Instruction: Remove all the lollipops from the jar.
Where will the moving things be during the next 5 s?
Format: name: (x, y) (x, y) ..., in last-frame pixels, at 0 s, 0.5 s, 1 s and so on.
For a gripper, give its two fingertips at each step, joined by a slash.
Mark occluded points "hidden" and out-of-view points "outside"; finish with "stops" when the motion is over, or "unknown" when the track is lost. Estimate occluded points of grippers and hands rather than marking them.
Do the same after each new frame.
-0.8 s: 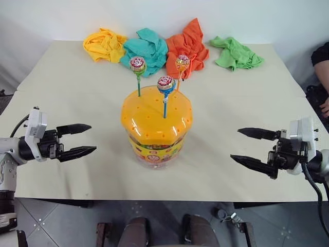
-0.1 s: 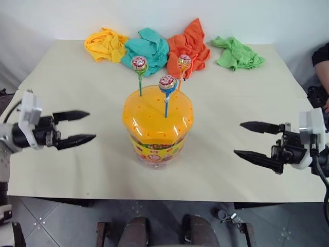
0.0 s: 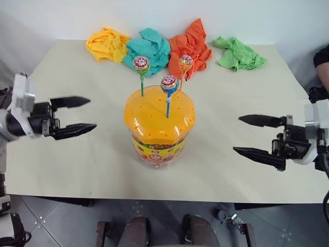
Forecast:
green lollipop: (140, 70) (140, 70) (142, 66) (144, 42) (110, 45) (107, 83) (105, 122) (103, 145) stops
blue lollipop: (168, 90) (168, 90) (171, 89) (165, 86) (159, 86) (160, 86) (162, 86) (162, 86) (158, 87) (157, 87) (155, 76)
left gripper: (91, 100)/(97, 125) (134, 64)/(128, 96) (159, 66)/(156, 84) (160, 56)/(161, 60) (122, 55)/(122, 58) (110, 70)/(116, 77) (99, 85)/(110, 96) (95, 82)/(107, 99) (100, 81)/(101, 104) (101, 83)/(95, 111) (99, 89)/(93, 119)
right gripper: (238, 118)/(232, 148) (231, 102)/(226, 139) (237, 94)/(226, 129) (241, 89)/(229, 126) (235, 91)/(228, 128) (233, 97)/(225, 132) (230, 103)/(223, 136) (223, 101)/(216, 134) (183, 95)/(180, 132) (151, 92)/(152, 122) (142, 85)/(143, 95)

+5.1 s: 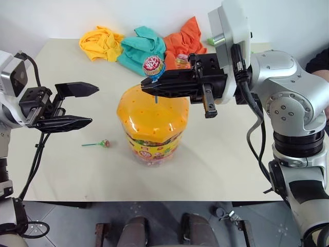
blue lollipop: (154, 73) (212, 54) (235, 131) (217, 139) (212, 137) stops
orange lollipop: (184, 67) (184, 67) (187, 66) (189, 66) (185, 66) (184, 66) (181, 65) (194, 66) (232, 79) (234, 126) (231, 136)
left gripper: (99, 90)/(93, 120) (112, 89)/(102, 123) (129, 97)/(119, 133) (139, 95)/(128, 132) (131, 84)/(123, 120) (107, 71)/(107, 101) (98, 68)/(101, 96) (109, 65)/(109, 95) (139, 59)/(134, 94) (167, 64)/(158, 99) (176, 74)/(165, 109)
right gripper: (141, 83)/(141, 89) (200, 65)/(200, 70) (227, 136)/(226, 138) (236, 148)/(226, 155) (226, 83)/(213, 104) (193, 69)/(185, 91) (177, 69)/(174, 78) (187, 70)/(186, 73) (225, 81)/(224, 83) (229, 126)/(228, 128) (229, 138)/(228, 140)

